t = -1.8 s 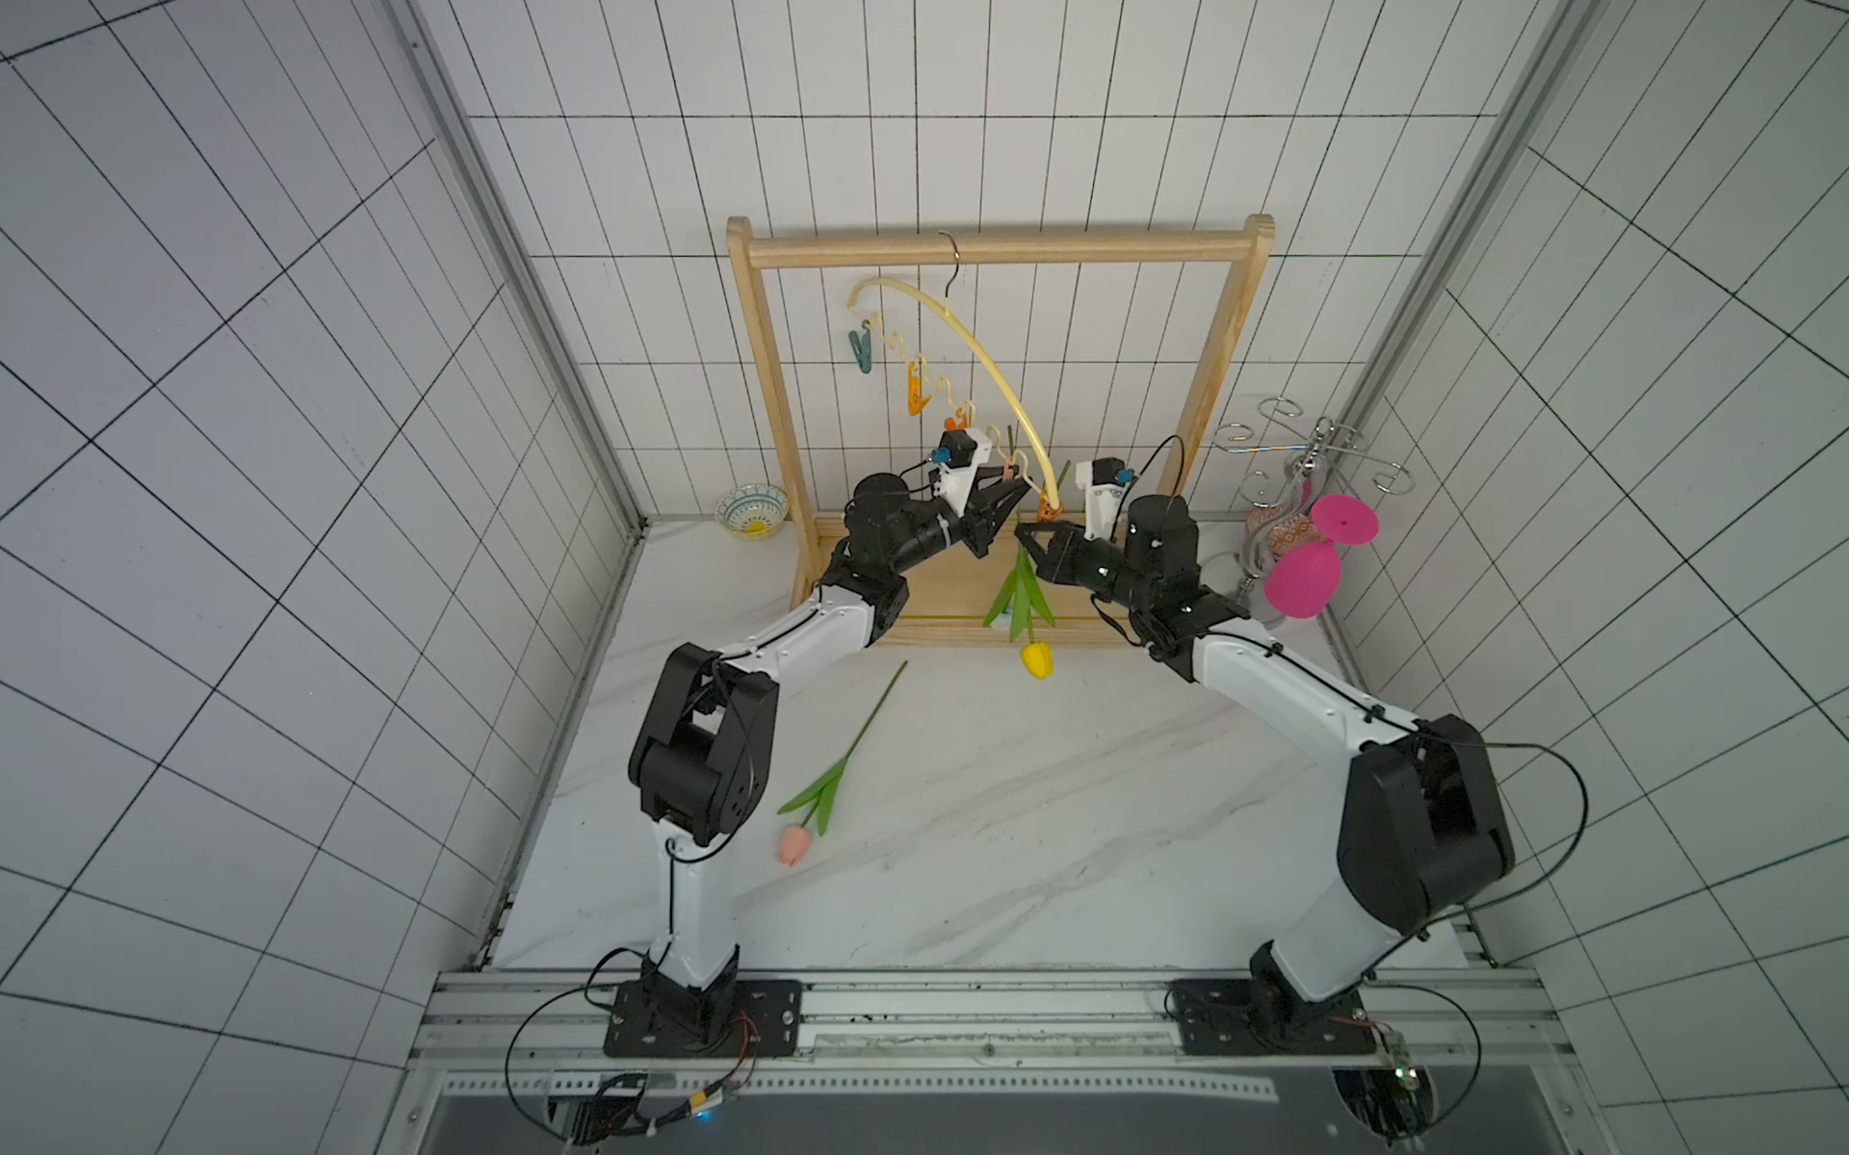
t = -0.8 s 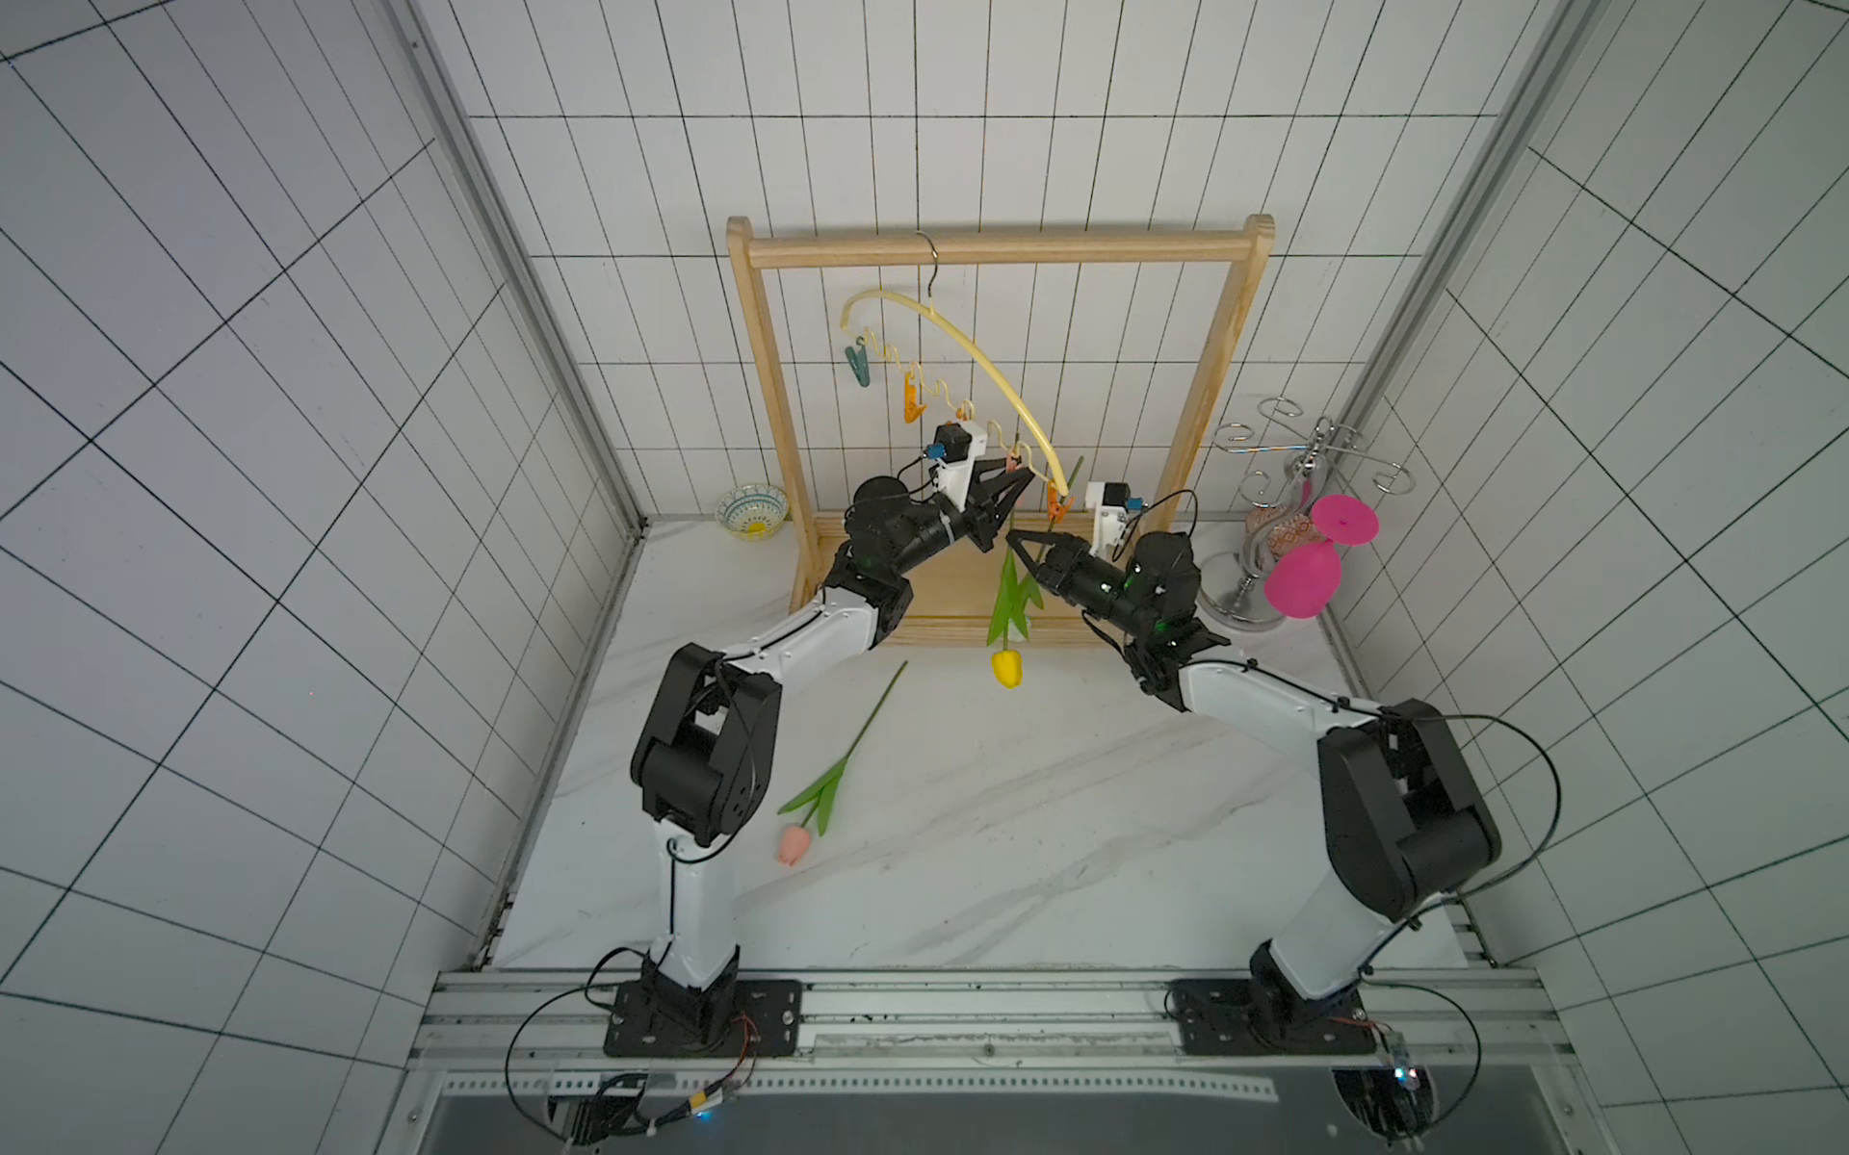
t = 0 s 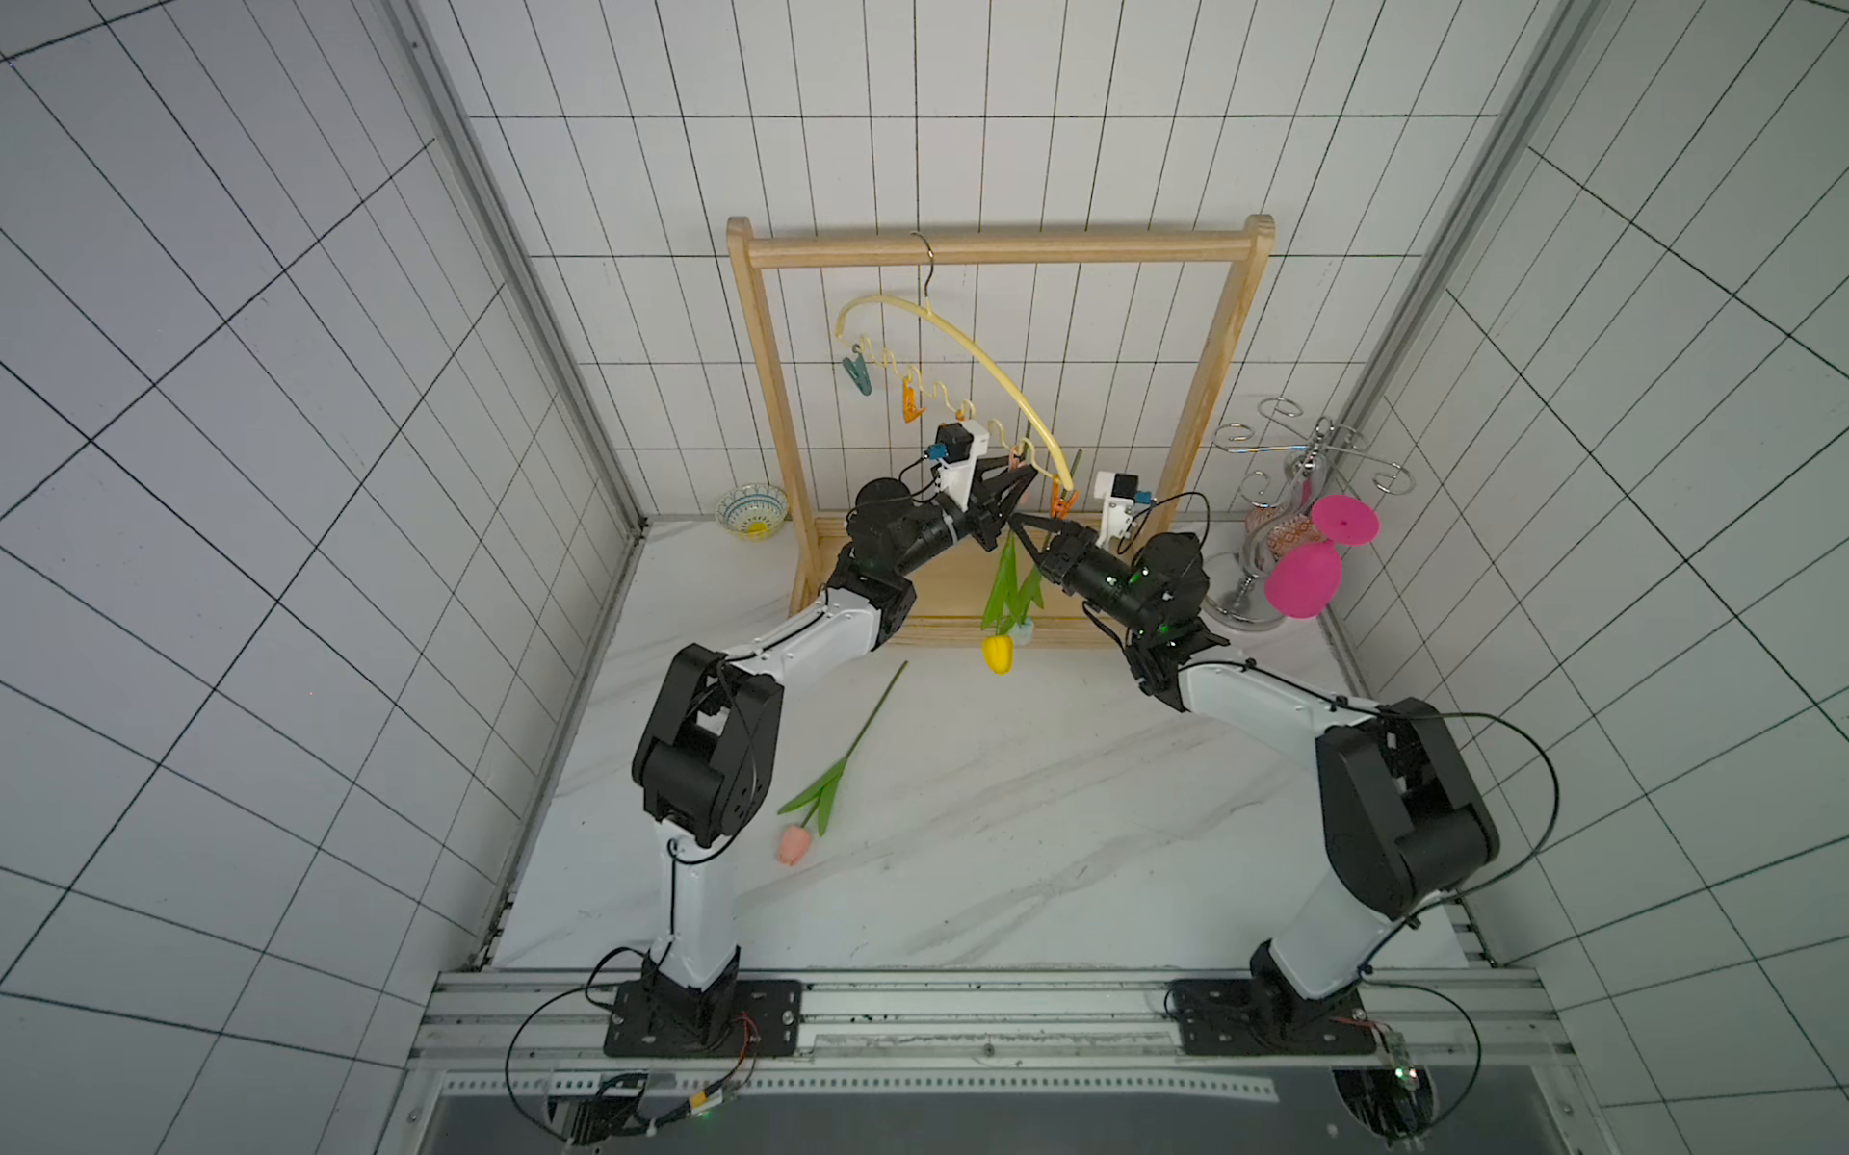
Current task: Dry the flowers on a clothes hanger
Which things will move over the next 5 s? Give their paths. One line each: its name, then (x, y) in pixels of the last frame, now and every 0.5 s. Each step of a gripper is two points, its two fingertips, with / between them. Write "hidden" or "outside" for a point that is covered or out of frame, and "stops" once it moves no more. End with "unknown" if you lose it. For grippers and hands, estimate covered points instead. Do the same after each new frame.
yellow clothes hanger with clips: (962, 390) (950, 390) (931, 389) stops
yellow tulip: (1008, 569) (1000, 543) (966, 528) (926, 524) (964, 532) (949, 532) (963, 528) (946, 537) (953, 537) stops
pink tulip: (835, 774) (835, 774) (835, 774) (835, 774) (843, 779) (881, 798) (927, 817) (927, 817) (927, 817) (938, 801) (951, 711)
pale blue tulip: (1040, 572) (1040, 568) (1007, 573) (960, 584) (990, 587) (988, 583) (993, 586) (964, 594) (995, 587) stops
robot's left gripper: (1025, 459)/(1035, 468) (1015, 461)/(1043, 485) (969, 485)/(1024, 522) (834, 576)/(903, 566) (789, 762)/(851, 733) (880, 818)/(942, 791) (848, 745)/(907, 706) (763, 730)/(815, 685) (751, 718)/(801, 671) (759, 723)/(810, 678) (766, 711)/(817, 670)
robot's right gripper: (1014, 517)/(1015, 517) (1010, 528)/(1014, 533) (1024, 537)/(1035, 545) (1062, 535)/(1073, 544) (1054, 723)/(1072, 722) (1047, 734)/(1066, 734) (1018, 779)/(1048, 776) (921, 772)/(956, 759) (915, 781)/(938, 773) (923, 779)/(925, 779) (929, 632)/(931, 632)

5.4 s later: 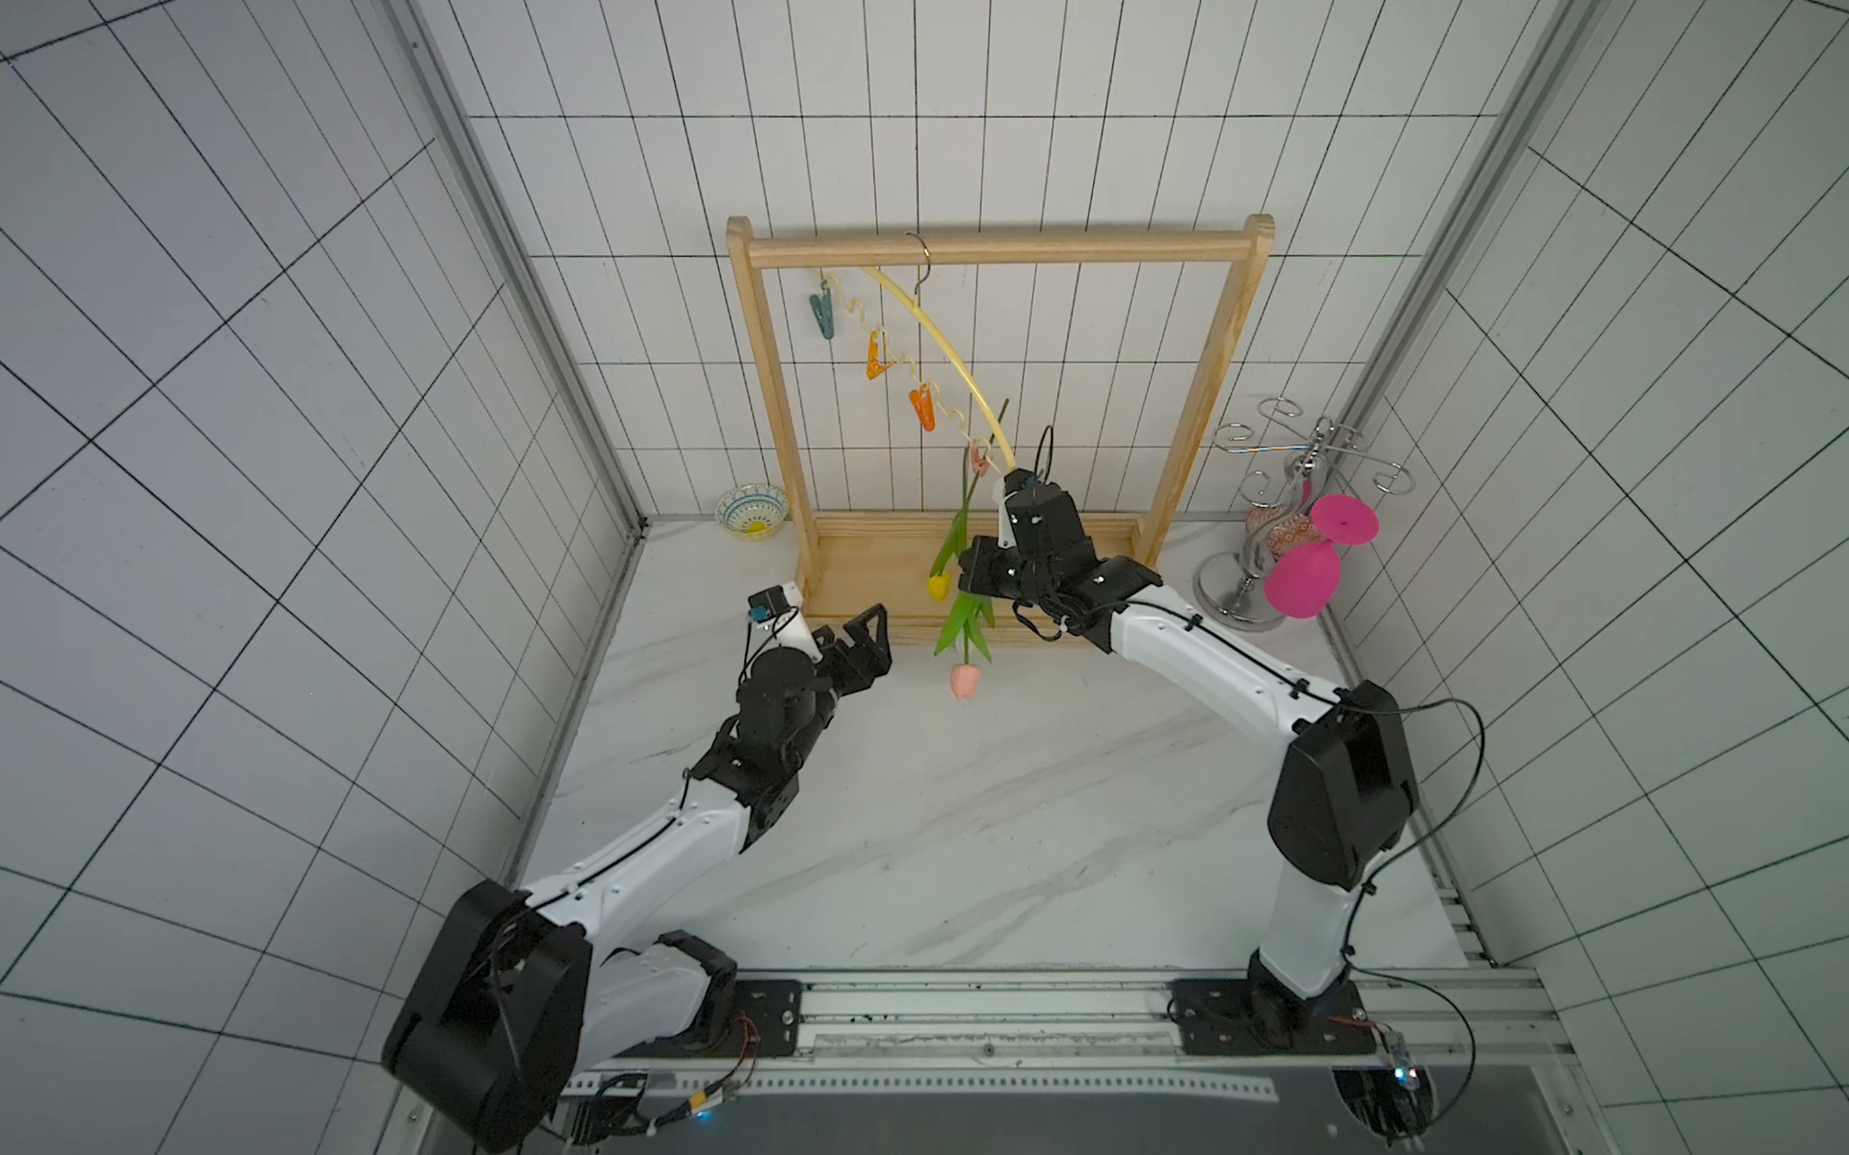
pink tulip: (965, 592) (963, 566) (970, 544) (972, 545) (973, 555) (971, 557) stops
robot's left gripper: (831, 627)/(880, 608) (870, 466)/(912, 453) (911, 427)/(949, 430) (916, 407)/(952, 414) (926, 393)/(963, 401) (929, 384)/(957, 391) (924, 384)/(952, 390) (924, 398)/(957, 403) (929, 398)/(950, 402) (928, 394)/(942, 397) (920, 390)/(930, 392)
robot's right gripper: (960, 559)/(961, 559) (972, 523)/(973, 523) (970, 507)/(971, 507) (973, 505)/(974, 505) (969, 518)/(971, 518) (969, 523)/(971, 523) (969, 523)/(971, 523) (963, 525)/(965, 526) stops

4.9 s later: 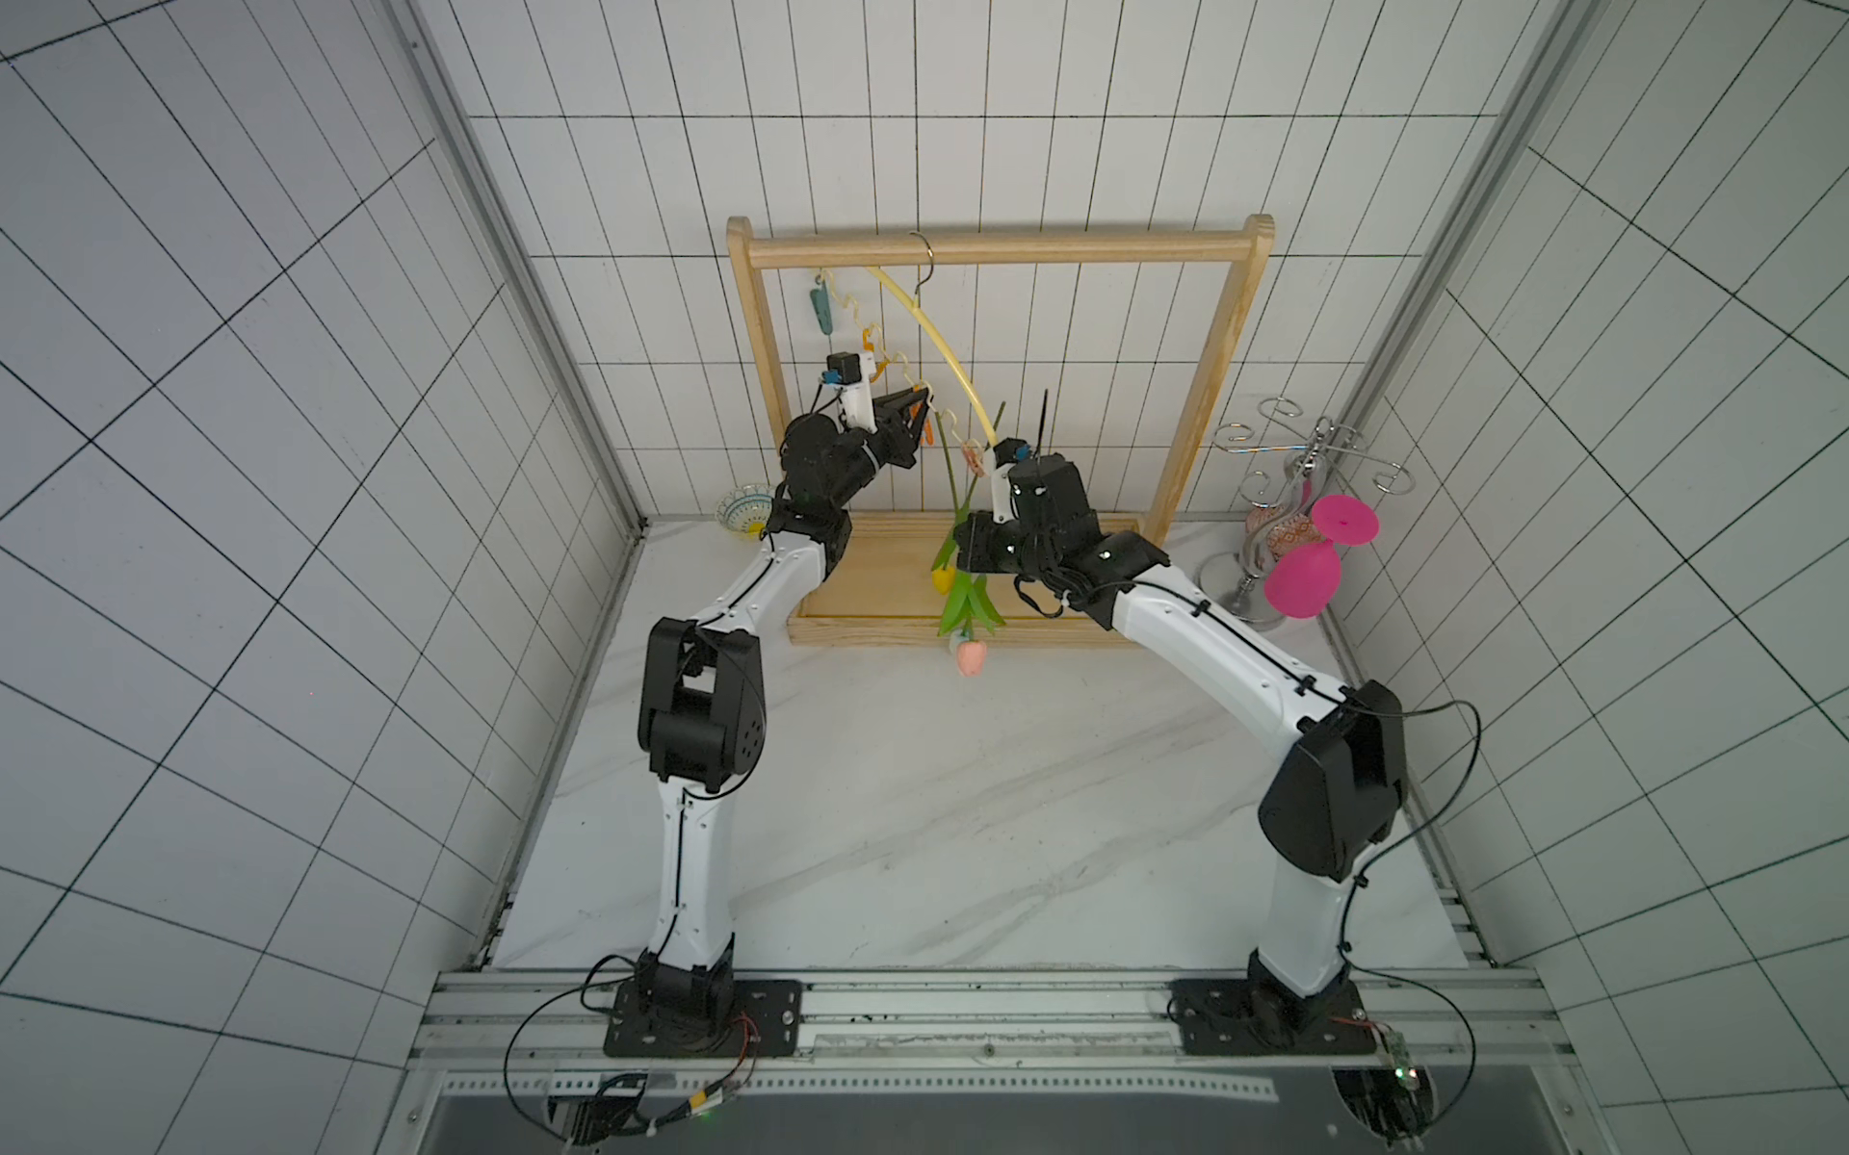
yellow tulip: (959, 520) (936, 517) (965, 520) (982, 517) (983, 517) (988, 517) (990, 514) (1008, 536) (992, 556) (955, 513) (974, 525)
pink tulip: (959, 563) (948, 557) (942, 583) (951, 560) (938, 544) (933, 537) (931, 516) (961, 480) (936, 534) (929, 505) (942, 518)
pale blue tulip: (985, 572) (976, 566) (1005, 575) (1020, 563) (1021, 560) (1026, 557) (1034, 552) (1042, 571) (1028, 596) (977, 581) (1001, 583)
robot's left gripper: (924, 392)/(933, 394) (910, 386)/(920, 387) (937, 395)/(946, 397) (939, 396)/(949, 399) (939, 398)/(949, 401) (938, 397)/(948, 400) (929, 404)/(959, 411) (920, 423)/(952, 428) (915, 441)/(964, 442) (862, 486)/(927, 492) (701, 613)/(773, 583)
robot's right gripper: (956, 532)/(958, 532) (943, 524)/(944, 524) (937, 559)/(939, 559) (950, 527)/(952, 528) (936, 509)/(937, 510) (934, 500)/(935, 501) (932, 488)/(945, 498) (950, 530)/(969, 537) (989, 582)/(1019, 573) (1072, 586)/(1117, 580) (1150, 638)/(1236, 635)

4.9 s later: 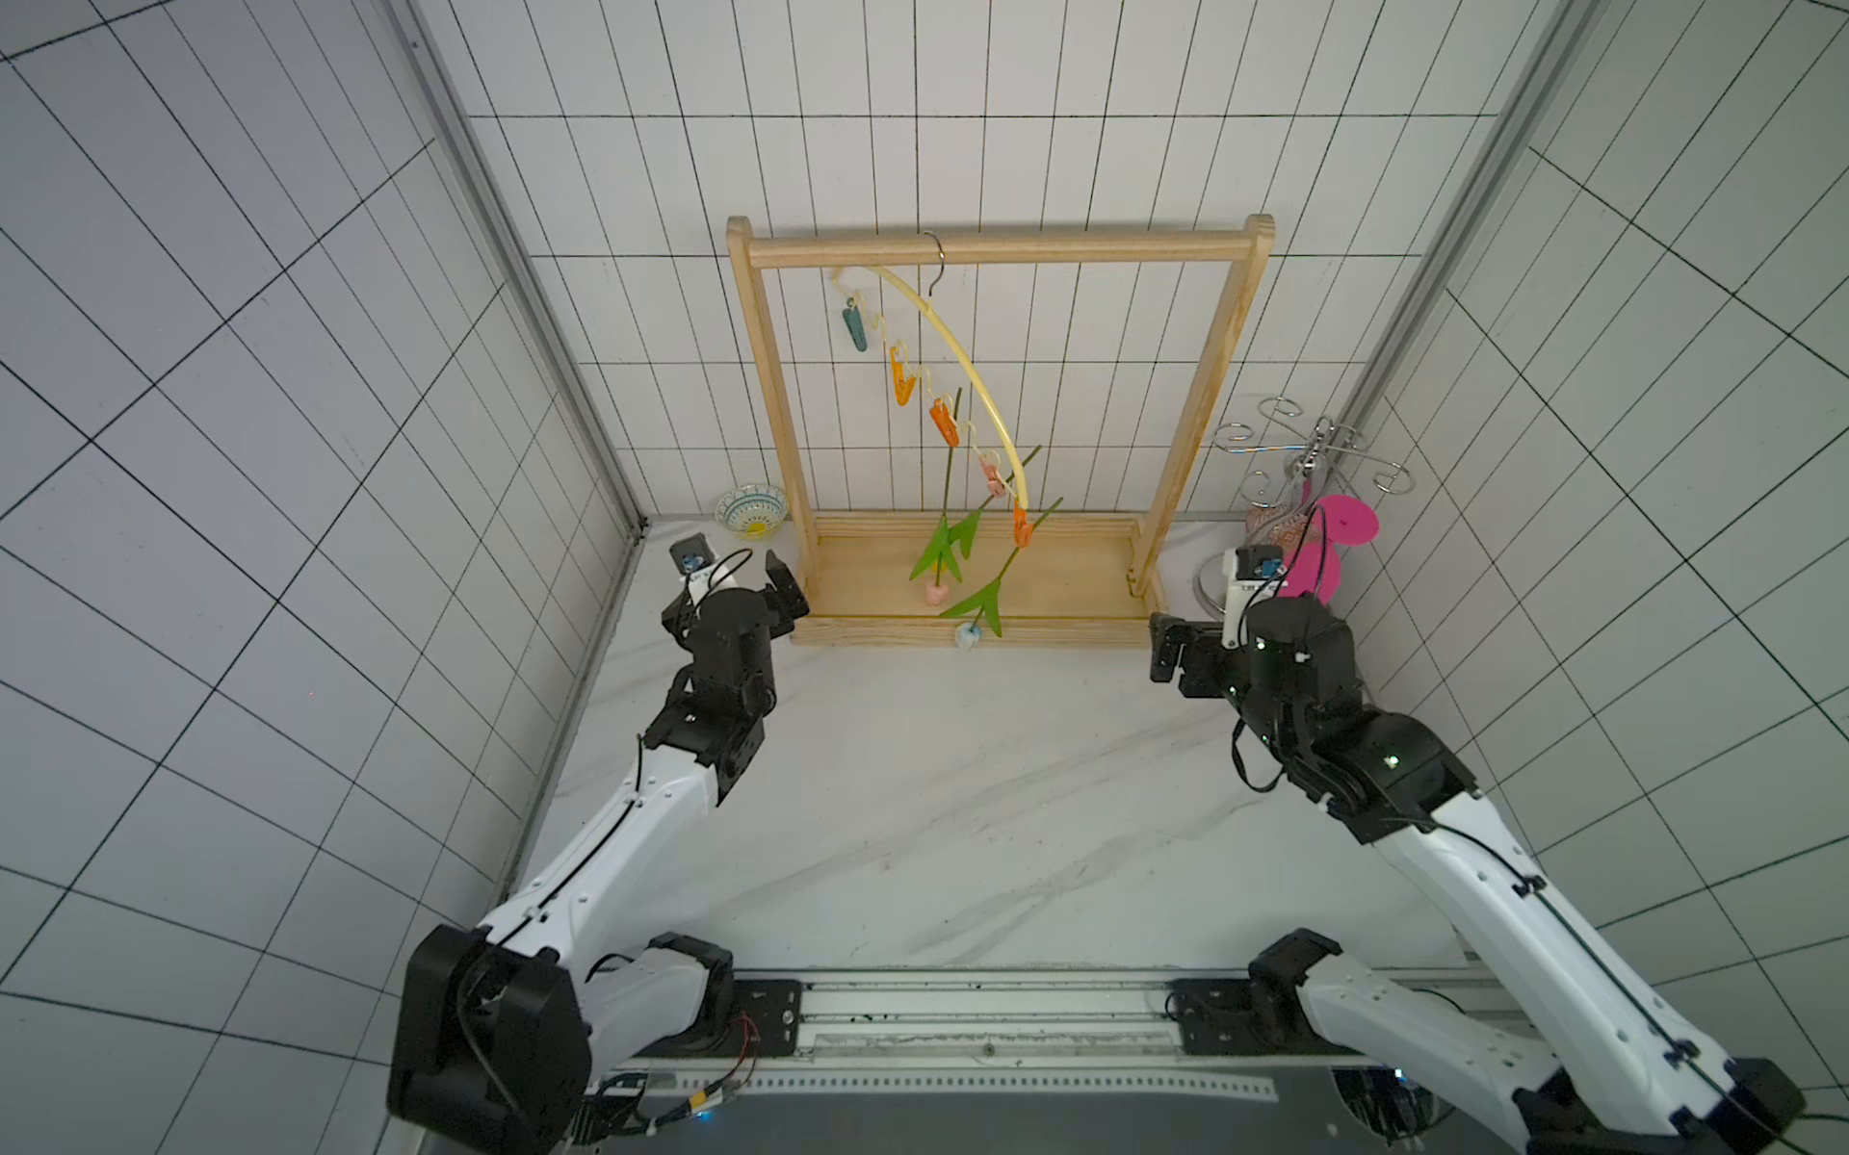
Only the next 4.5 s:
pink tulip: (942, 520) (937, 513) (919, 518) (928, 512) (922, 515) (927, 509) (904, 509) (912, 502) (945, 500) (919, 508)
robot's left gripper: (698, 589)/(771, 559) (690, 658)/(764, 636) (678, 669)/(749, 645) (749, 602)/(821, 592) (843, 517)/(898, 506) (894, 506)/(944, 499) (859, 495)/(917, 483) (839, 536)/(899, 525) (725, 632)/(799, 624) (693, 684)/(761, 669)
robot's right gripper: (1153, 621)/(1240, 621) (1187, 666)/(1264, 666) (1213, 657)/(1288, 669) (1218, 644)/(1294, 661) (1193, 636)/(1265, 654) (1184, 644)/(1254, 662) (1181, 638)/(1251, 655) (1197, 638)/(1272, 653) (1220, 662)/(1296, 676) (1223, 669)/(1296, 687)

